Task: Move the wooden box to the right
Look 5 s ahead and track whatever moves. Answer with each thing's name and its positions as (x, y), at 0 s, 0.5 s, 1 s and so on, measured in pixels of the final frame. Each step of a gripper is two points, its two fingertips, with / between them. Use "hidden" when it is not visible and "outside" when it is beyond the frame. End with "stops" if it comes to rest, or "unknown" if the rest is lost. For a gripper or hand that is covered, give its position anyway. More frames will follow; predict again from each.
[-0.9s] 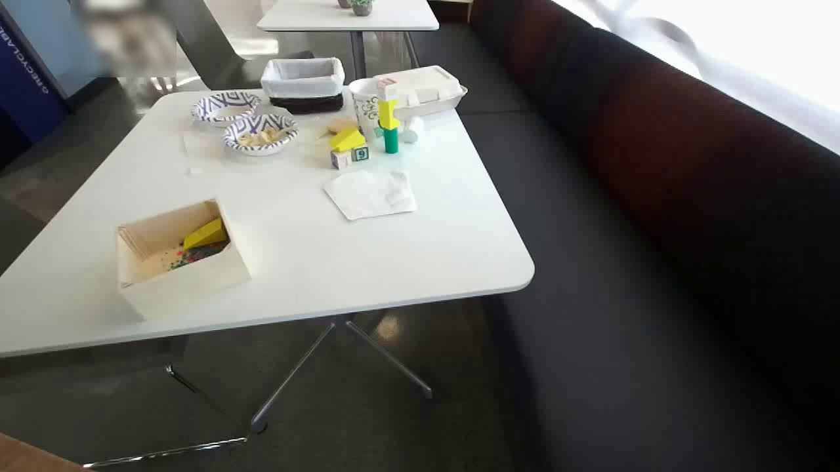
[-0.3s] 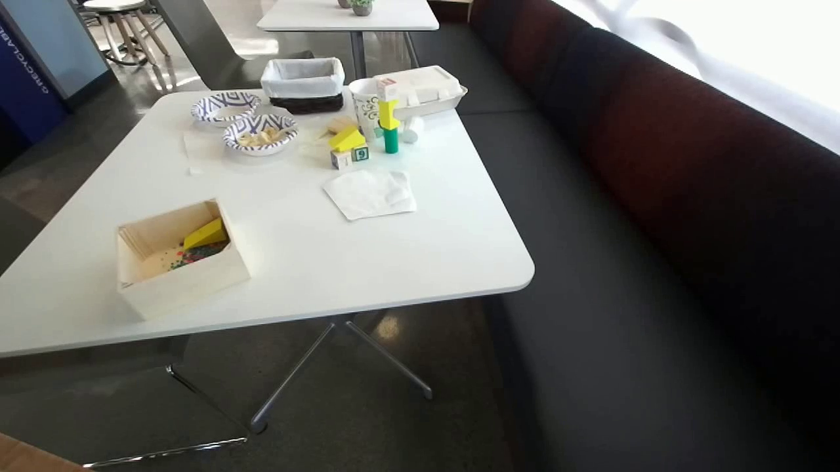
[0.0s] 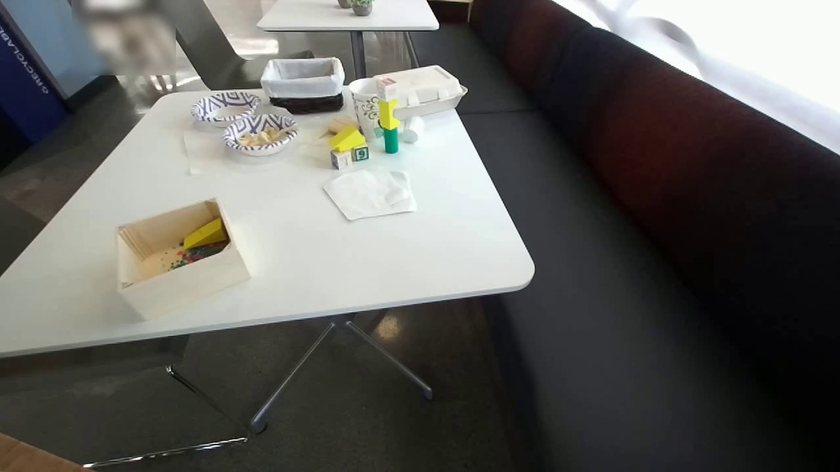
wooden box: (182, 258) (182, 258) (182, 258) (182, 258) (182, 258) (182, 258) (182, 258) (182, 258) (185, 255) (214, 241) (242, 232)
gripper: outside outside outside outside (245, 41)/(167, 47) (244, 138)/(172, 149) (258, 189)/(193, 204) (260, 191)/(197, 206) (278, 199)/(221, 217) (316, 183)/(267, 209) (345, 187)/(294, 211)

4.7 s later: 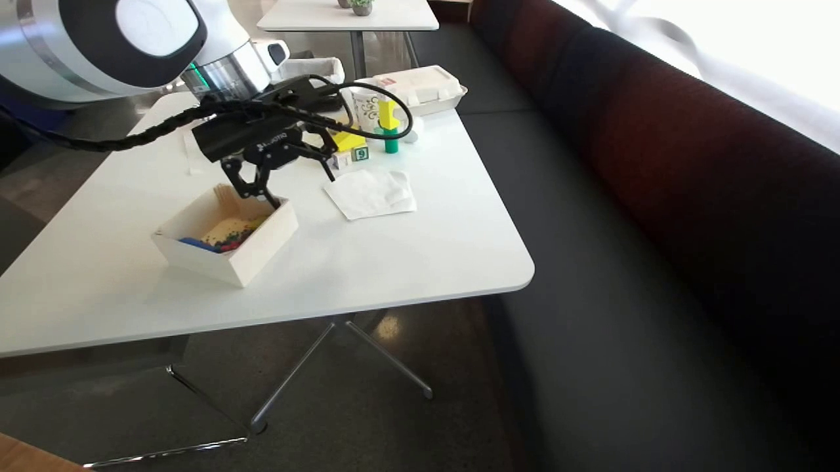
wooden box: (227, 235) (250, 231) (273, 228) (295, 224) (318, 219) (355, 213) (385, 207) (401, 205) stops
white paper napkin: (371, 194) (372, 194) (372, 193) (373, 192) (384, 185) (405, 177) (423, 172) (431, 170) stops
gripper: (329, 180)/(280, 207) (349, 193)/(299, 214) (381, 201)/(332, 216) (387, 212)/(338, 219) (406, 200)/(359, 204) (441, 195)/(399, 193) (462, 206)/(427, 197) (466, 220)/(441, 202) (460, 210)/(433, 193) (413, 190)/(379, 172) (360, 175)/(323, 149)

